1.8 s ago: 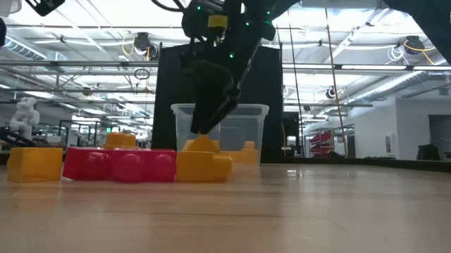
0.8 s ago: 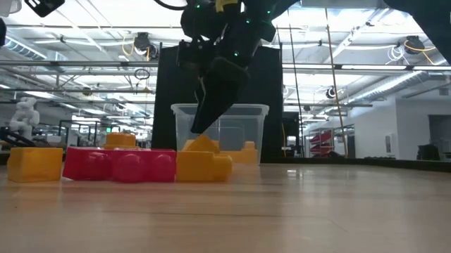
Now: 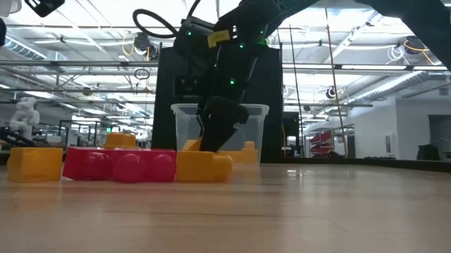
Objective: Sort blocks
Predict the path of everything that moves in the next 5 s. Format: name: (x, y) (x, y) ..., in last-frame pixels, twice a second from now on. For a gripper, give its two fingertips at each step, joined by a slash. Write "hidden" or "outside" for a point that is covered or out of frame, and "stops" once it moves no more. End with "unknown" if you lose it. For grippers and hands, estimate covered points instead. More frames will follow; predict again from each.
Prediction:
small yellow block: (200, 151) (180, 121) (190, 89) (203, 85) (211, 108) (212, 116) (207, 125) (203, 136) (209, 149) stops
robot's left gripper: (56, 2)/(56, 2) (57, 2)/(56, 2) (57, 2)/(57, 2) (62, 2)/(62, 2) (66, 3)/(66, 2) stops
robot's right gripper: (199, 163)/(198, 160) (184, 132)/(186, 133) (173, 56)/(178, 59) (203, 83)/(207, 84) (208, 113)/(214, 115) (208, 113)/(215, 115) (201, 123)/(208, 126) (194, 126)/(209, 133) (192, 104)/(208, 114) (171, 3)/(176, 22) (133, 59)/(136, 62)

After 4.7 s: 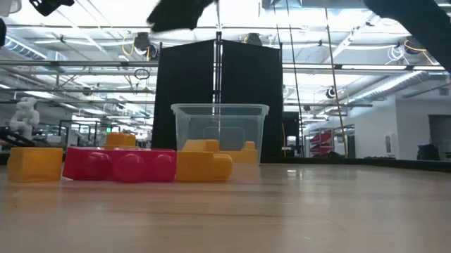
large yellow block: (121, 151) (121, 151) (121, 151) (117, 151) (113, 151) (116, 151) (123, 150) (135, 108) (164, 59) (200, 64) (220, 93)
robot's right gripper: (149, 19)/(153, 28) (129, 80)/(128, 79) (126, 113)/(119, 104) (126, 121)/(115, 109) (122, 147)/(108, 133) (120, 151)/(110, 140) (131, 152)/(126, 146) (139, 115)/(137, 112) (165, 46)/(167, 47) (201, 59)/(205, 61) (222, 93)/(226, 94)

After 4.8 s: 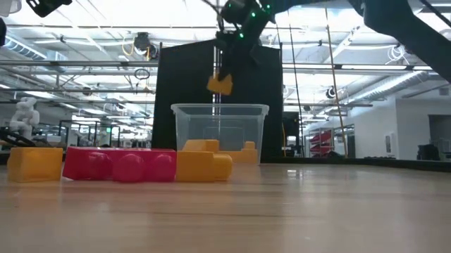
large yellow block: (220, 84) (220, 105) (219, 126) (227, 142) stops
robot's right gripper: (217, 79)/(222, 80) (219, 110)/(224, 111) (217, 122)/(222, 123) (214, 122)/(225, 124) (200, 43)/(206, 51) (151, 26)/(151, 32) (128, 78)/(124, 81) (134, 124)/(126, 123) (138, 148)/(129, 145) (144, 157)/(134, 153) (145, 170)/(137, 167)

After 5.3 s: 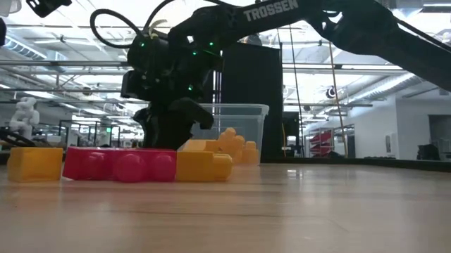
small yellow block: hidden (145, 139) (153, 88) (174, 68) (202, 80) (215, 98) (218, 115) (221, 131) (221, 140) (222, 146) (223, 148)
robot's right gripper: (147, 175)/(141, 173) (150, 163)/(147, 162) (153, 93)/(152, 95) (171, 66)/(173, 68) (198, 84)/(202, 86) (215, 98)/(220, 100) (219, 130)/(223, 130) (217, 134)/(225, 135) (216, 131)/(225, 133) (217, 113)/(226, 116) (216, 95)/(225, 99)

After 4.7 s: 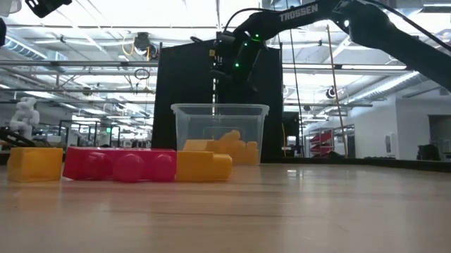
yellow two-stud block: (203, 167) (203, 167) (203, 167) (203, 167) (203, 167) (204, 164) (208, 152) (212, 155) (217, 144) (216, 100) (202, 35)
robot's right gripper: (218, 111)/(227, 113) (210, 62)/(218, 68) outside (197, 59)/(196, 77) (192, 113)/(194, 123) (187, 117)/(192, 126) (201, 178)/(206, 171) (187, 177)/(197, 171) (194, 176)/(201, 171) (191, 108)/(199, 112) (176, 29)/(189, 39)

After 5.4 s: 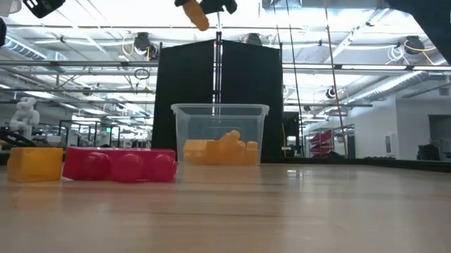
yellow two-stud block: (195, 13) (204, 40) (213, 67) (210, 94) (212, 108) (211, 118) (205, 128) (201, 133) (196, 141) (195, 144) (195, 144)
robot's right gripper: (177, 6)/(190, 16) (196, 30)/(208, 36) (198, 60)/(209, 64) (195, 89)/(206, 92) (195, 105)/(207, 108) (197, 113)/(209, 115) (194, 112)/(208, 115) (193, 112)/(207, 115) (195, 105)/(209, 109) (200, 74)/(212, 80) outside

